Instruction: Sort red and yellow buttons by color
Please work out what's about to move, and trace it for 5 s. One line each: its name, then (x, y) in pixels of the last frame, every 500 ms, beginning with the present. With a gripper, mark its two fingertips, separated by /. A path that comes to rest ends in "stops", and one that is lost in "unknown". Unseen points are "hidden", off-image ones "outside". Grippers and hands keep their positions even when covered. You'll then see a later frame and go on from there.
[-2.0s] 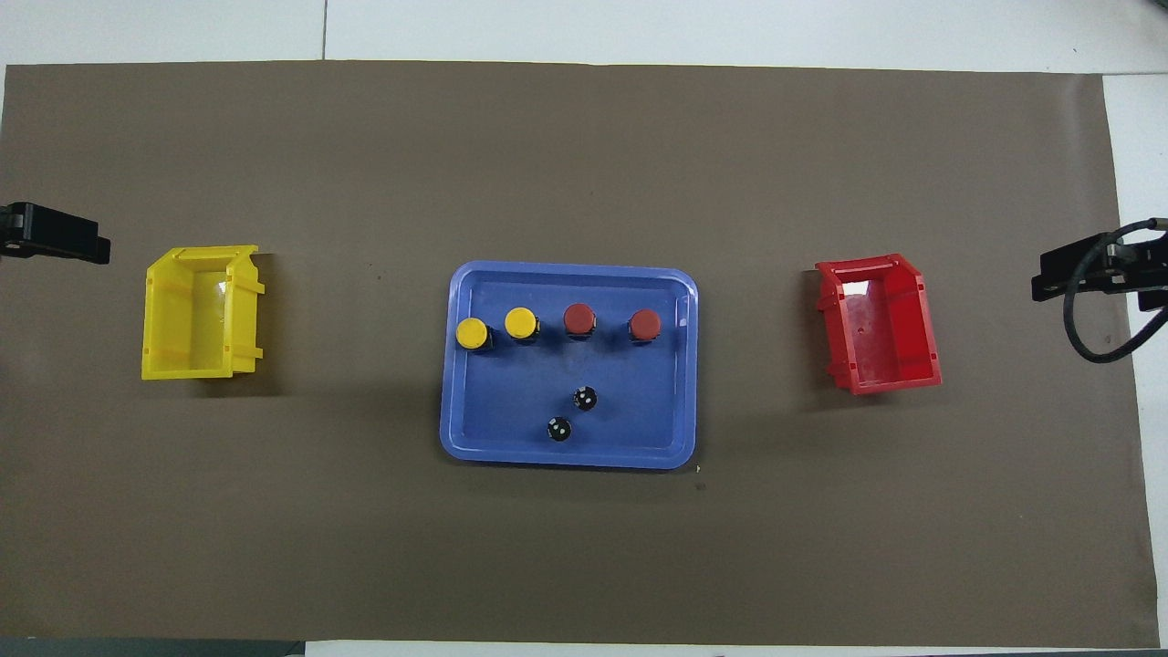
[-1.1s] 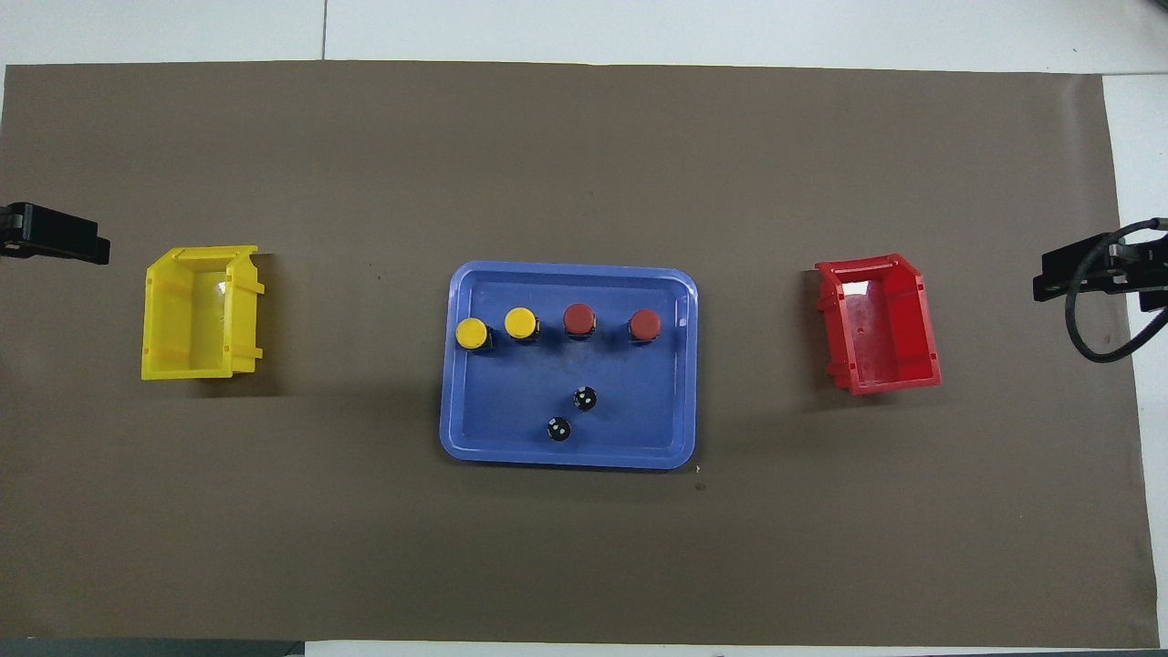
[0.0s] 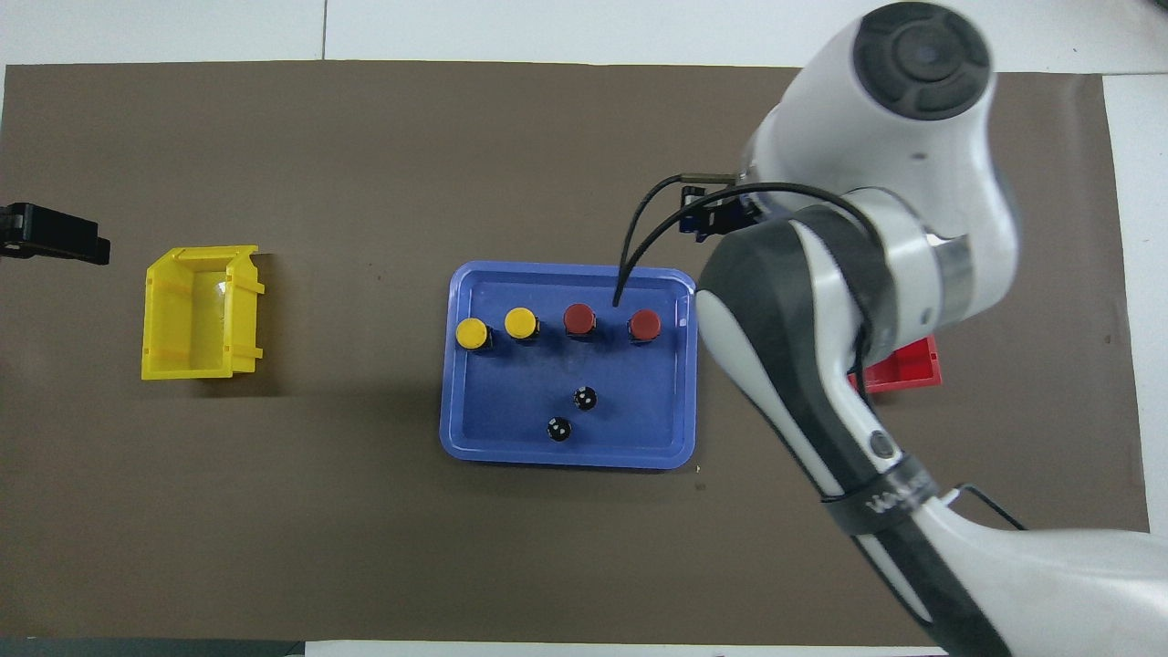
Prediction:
red button: (644, 327) hidden (644, 327) (644, 327) hidden (942, 292) (919, 302) (892, 324) (880, 338) (880, 338) hidden
yellow button: (473, 334) (473, 334) (473, 334) (473, 334) (473, 334) (473, 334) (473, 334) (473, 334) (473, 332) (474, 328) (384, 303)
robot's left gripper: (94, 247)/outside (94, 247)/outside (94, 247)/outside (97, 246)/outside (102, 246)/outside (341, 258)/(272, 261) (463, 297)/(410, 302) (480, 319)/(429, 322) (487, 325)/(437, 327) (489, 327)/(460, 329) (427, 293)/(394, 298)
robot's right gripper: (756, 236)/(700, 231) (681, 281)/(633, 278) (667, 310)/(621, 309) (666, 324)/(625, 324) (683, 313)/(653, 313) (943, 288)/(908, 290) (928, 303)/(897, 307) (899, 333)/(871, 336) (908, 335)/(865, 339) (963, 294)/(896, 302) (963, 269)/(878, 276)

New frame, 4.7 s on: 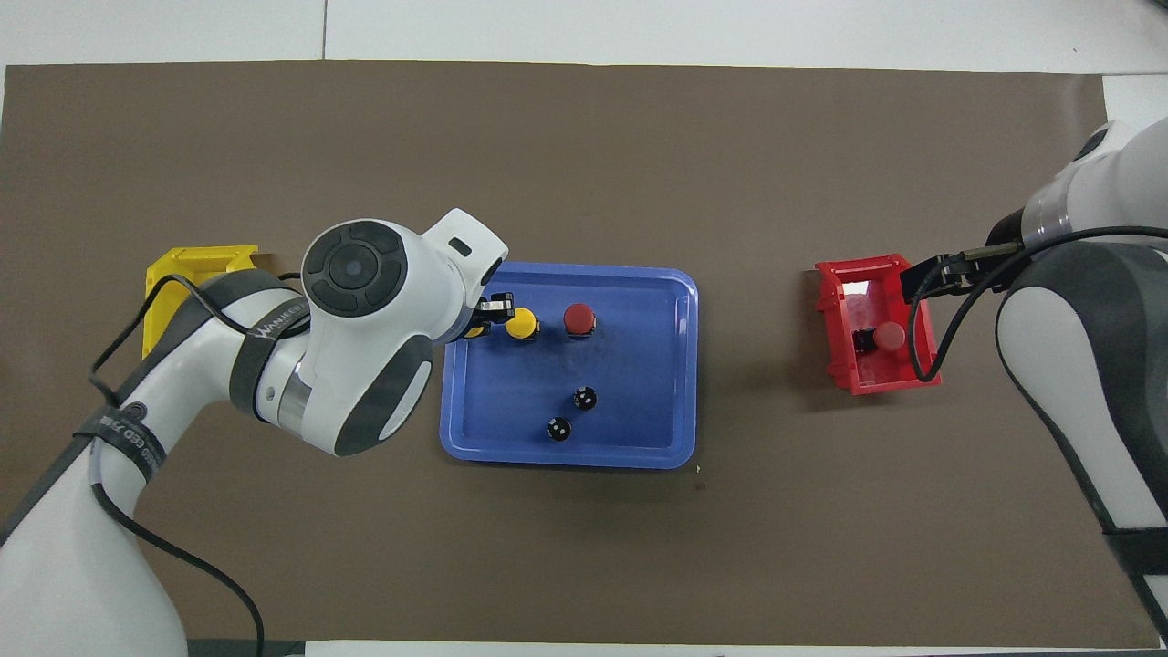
red button: (579, 321) (579, 321) hidden hidden hidden hidden hidden (907, 266) (882, 289) (874, 299) (874, 299)
yellow button: (474, 327) (302, 282) (193, 296) (175, 317) (192, 331) (195, 334) (195, 334) (195, 334) hidden (195, 334) (195, 334)
robot's left gripper: (483, 315)/(453, 319) (319, 265)/(284, 267) (170, 281)/(136, 280) (171, 307)/(139, 305) (190, 323)/(160, 321) (201, 327)/(170, 325) (188, 308)/(135, 304) (340, 274)/(262, 280) (540, 298)/(471, 312) (547, 310)/(496, 320) (541, 318)/(500, 325)
robot's right gripper: (991, 282)/(909, 292) (835, 268)/(752, 269) (655, 299)/(582, 298) (616, 315)/(556, 318) (605, 318)/(563, 321) (634, 298)/(604, 299) (893, 259)/(858, 263) (930, 262)/(898, 265) (902, 289)/(873, 292) (895, 294)/(866, 298) (902, 291)/(861, 297)

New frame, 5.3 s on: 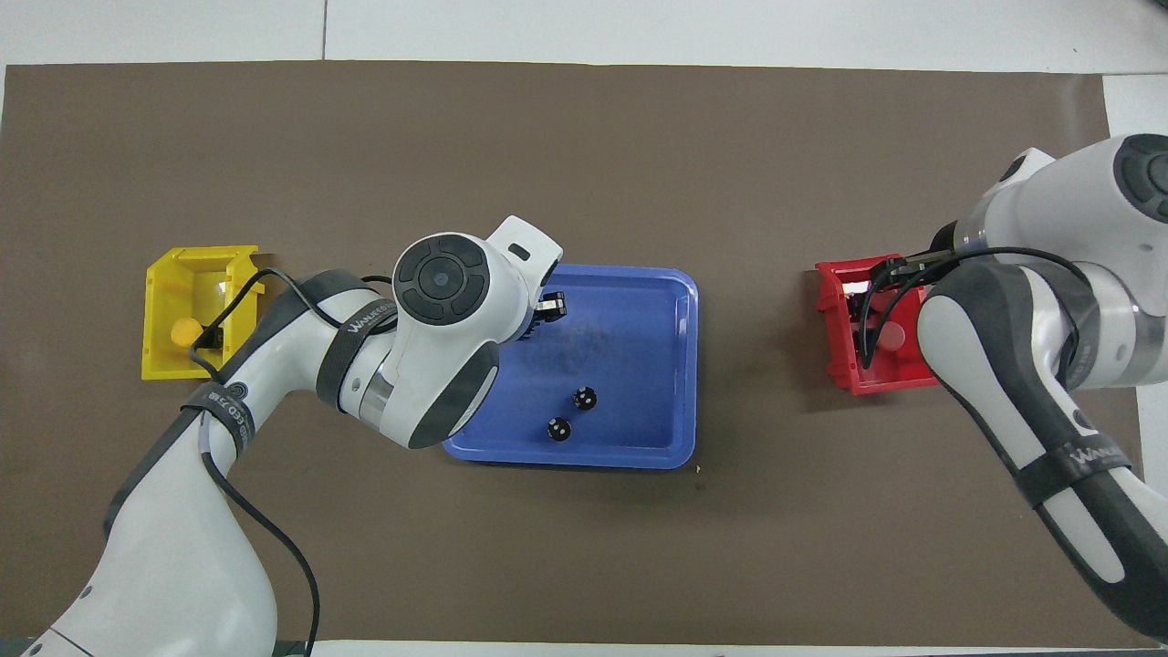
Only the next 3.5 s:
yellow button: hidden (458, 272) (221, 234) (165, 241) (186, 268) (196, 278) stops
robot's left gripper: (530, 314)/(502, 319) (463, 260)/(431, 266) (235, 221)/(201, 223) (168, 232)/(136, 232) (184, 258)/(153, 259) (202, 273)/(173, 276) (205, 275)/(174, 279) (190, 234)/(122, 242)
robot's right gripper: (931, 274)/(881, 281) (1061, 255)/(969, 267) (1157, 249)/(1050, 259) (1157, 251)/(1052, 259) (1159, 257)/(1054, 264) (1154, 261)/(1050, 269) stops

